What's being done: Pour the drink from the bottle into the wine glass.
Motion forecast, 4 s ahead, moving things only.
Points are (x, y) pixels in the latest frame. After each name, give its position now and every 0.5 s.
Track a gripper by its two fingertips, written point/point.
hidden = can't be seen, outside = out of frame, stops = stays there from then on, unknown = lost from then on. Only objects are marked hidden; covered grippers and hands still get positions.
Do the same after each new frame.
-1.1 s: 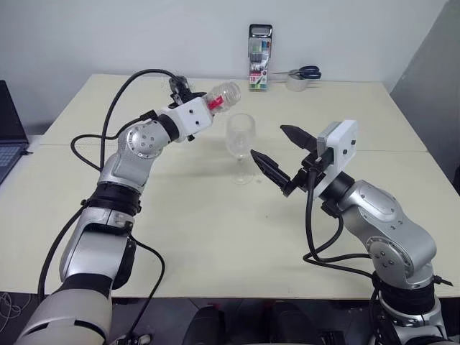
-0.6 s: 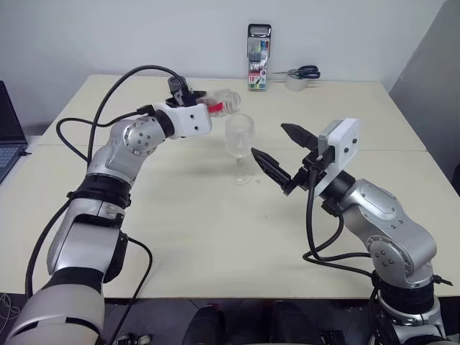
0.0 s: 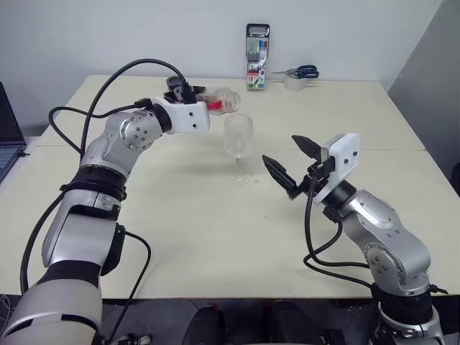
clear drink bottle with red label: (198, 101) (198, 99) (197, 93) (195, 87) (194, 83) (191, 80) (186, 84) (178, 99) (170, 114)
left gripper: (206, 88)/(200, 109) (206, 88)/(199, 107) (205, 81)/(197, 102) (202, 75)/(194, 96) (200, 71)/(191, 92) (198, 68)/(190, 89) (190, 74)/(187, 92) (173, 94)/(184, 104) (156, 114)/(181, 116)
right gripper: (262, 155)/(292, 136) (266, 146)/(298, 126) (266, 145)/(298, 124) (266, 144)/(298, 122) (266, 143)/(299, 121) (266, 143)/(298, 121) (265, 149)/(296, 126) (262, 165)/(289, 139) (259, 181)/(283, 151)

